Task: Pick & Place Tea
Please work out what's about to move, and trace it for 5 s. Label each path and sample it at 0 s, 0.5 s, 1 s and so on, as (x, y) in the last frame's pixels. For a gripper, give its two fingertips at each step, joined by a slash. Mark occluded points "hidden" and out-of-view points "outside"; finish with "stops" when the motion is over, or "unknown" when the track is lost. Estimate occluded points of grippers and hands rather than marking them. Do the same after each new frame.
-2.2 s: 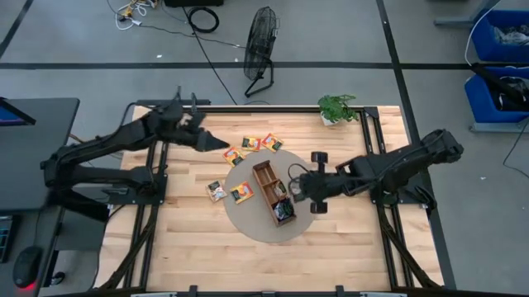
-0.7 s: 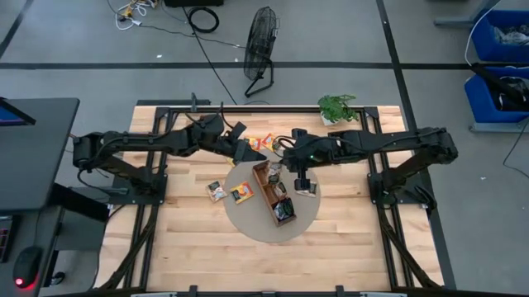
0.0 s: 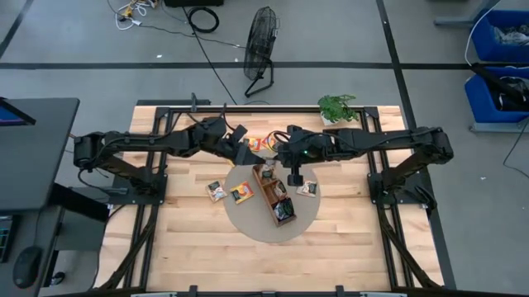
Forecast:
pink tea packet: (268, 170) (268, 162) (262, 132) (243, 107) (242, 111) (242, 106) (242, 106) (243, 110) (246, 124) (254, 128) (271, 138)
robot's left gripper: (264, 161)/(266, 162) (264, 160)/(264, 160) (253, 129)/(253, 129) (233, 106)/(233, 106) (234, 110)/(234, 110) (232, 105)/(232, 105) (232, 105)/(232, 105) (232, 105)/(232, 105) (236, 128)/(236, 128) (238, 130)/(235, 137) (230, 132)/(229, 141)
robot's right gripper: (275, 158)/(275, 158) (275, 159)/(275, 158) (281, 146)/(283, 138) (264, 133)/(267, 123) (254, 113)/(256, 105) (254, 109)/(256, 103) (250, 110)/(251, 108) (251, 113)/(251, 113) (257, 127)/(257, 127) (262, 127)/(262, 127) (279, 137)/(279, 137)

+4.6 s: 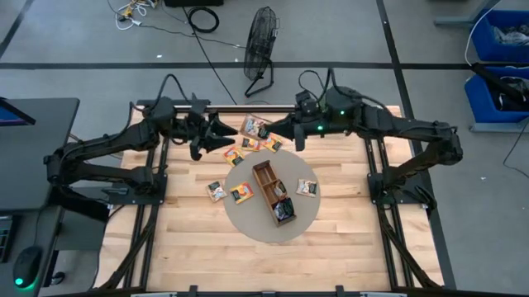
pink tea packet: (255, 128) (272, 144) (275, 171) (282, 185) (280, 184) (279, 186) (279, 186) (278, 187) stops
robot's left gripper: (238, 133)/(235, 141) (227, 131)/(226, 140) (222, 130)/(222, 138) stops
robot's right gripper: (265, 127)/(265, 127) (280, 140)/(280, 140) (278, 170)/(278, 170) (284, 179)/(284, 179) (280, 178)/(280, 178) (280, 179)/(280, 179) (281, 180)/(281, 180) (282, 182)/(282, 182) (281, 184)/(281, 184) (280, 184)/(285, 182) (277, 176)/(282, 170)

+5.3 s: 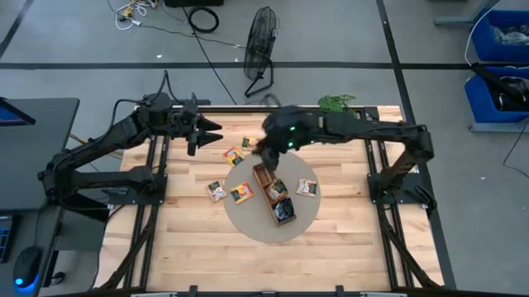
robot's left gripper: (222, 128)/(223, 136) (224, 119)/(223, 128) (223, 117)/(224, 125) (223, 119)/(224, 126) (222, 119)/(224, 126) (222, 119)/(224, 125) (222, 119)/(224, 126) (222, 119)/(224, 126) (222, 120)/(224, 126) (232, 128)/(234, 133) (232, 127)/(235, 133)
robot's right gripper: (252, 152)/(256, 145) (240, 144)/(244, 137) (289, 163)/(291, 157) (314, 185)/(315, 178) (318, 184)/(320, 177) (314, 186)/(316, 178) (315, 188)/(316, 181) (314, 182)/(314, 182) (311, 177)/(311, 177) (310, 181)/(310, 180) (312, 190)/(315, 180)

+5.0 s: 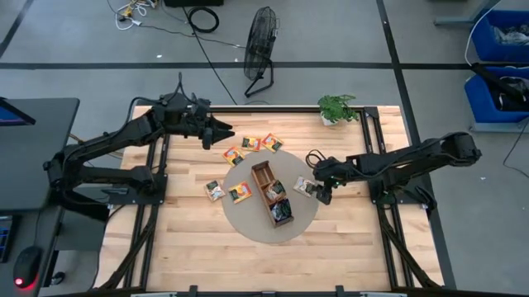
robot's left gripper: (232, 127)/(235, 133) (232, 127)/(235, 133) (232, 127)/(235, 133) (232, 127)/(235, 133) (237, 130)/(240, 136) (250, 137)/(252, 142) (247, 129)/(248, 134) stops
robot's right gripper: (312, 190)/(315, 180) (311, 192)/(313, 181) (311, 189)/(312, 188) (310, 185)/(310, 185) (307, 180)/(307, 180) (306, 195)/(306, 193) (306, 205)/(306, 192) (304, 205)/(304, 194) (308, 198)/(308, 197) (302, 195)/(302, 191) (298, 191)/(300, 180)

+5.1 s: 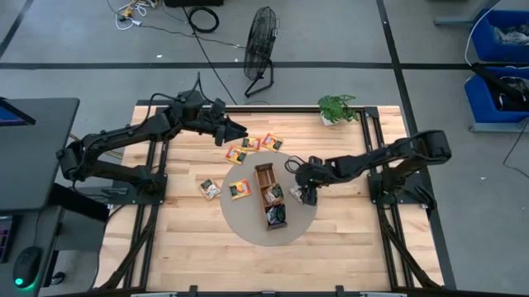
pink tea packet: (299, 194) (297, 196) (301, 192) (294, 178) (281, 166) (274, 165) (272, 166) (271, 165) (273, 157) (265, 111) (260, 100)
robot's left gripper: (247, 130)/(248, 134) (247, 130)/(248, 134) (247, 130)/(248, 134) (247, 135)/(247, 137) (251, 145)/(251, 147) (259, 155)/(262, 156) (263, 158)/(265, 159) (264, 159)/(264, 159) (263, 152)/(263, 152) (254, 112)/(254, 112) (249, 104)/(249, 104)
robot's right gripper: (299, 190)/(301, 179) (299, 192)/(300, 185) (303, 185)/(303, 185) (295, 171)/(295, 171) (280, 155)/(280, 155) (274, 156)/(274, 156) (273, 158)/(273, 158) (271, 156)/(271, 155) (275, 152)/(276, 147) (284, 123)/(289, 116) (279, 104)/(283, 99)

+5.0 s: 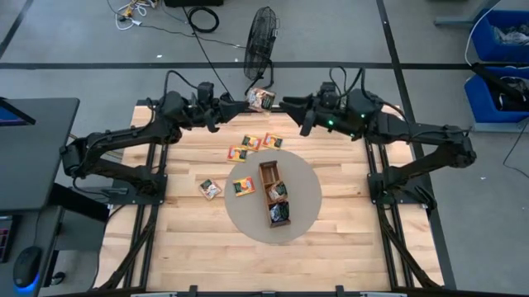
pink tea packet: (260, 100) (262, 101) (262, 103) (269, 112) (279, 140) (280, 169) (278, 191) stops
robot's left gripper: (249, 104)/(249, 104) (250, 105)/(250, 105) (251, 106)/(250, 106) (246, 109)/(243, 113) (238, 104)/(235, 109) (226, 104)/(225, 108) (211, 114)/(212, 117) stops
robot's right gripper: (279, 104)/(283, 99) (267, 105)/(270, 100) (268, 103)/(269, 103) (276, 109)/(276, 109) (287, 139)/(287, 139) (282, 167)/(282, 167) (279, 187)/(279, 187) (281, 182)/(281, 182) (281, 184)/(281, 184) (279, 187)/(279, 187) (278, 189)/(281, 189)

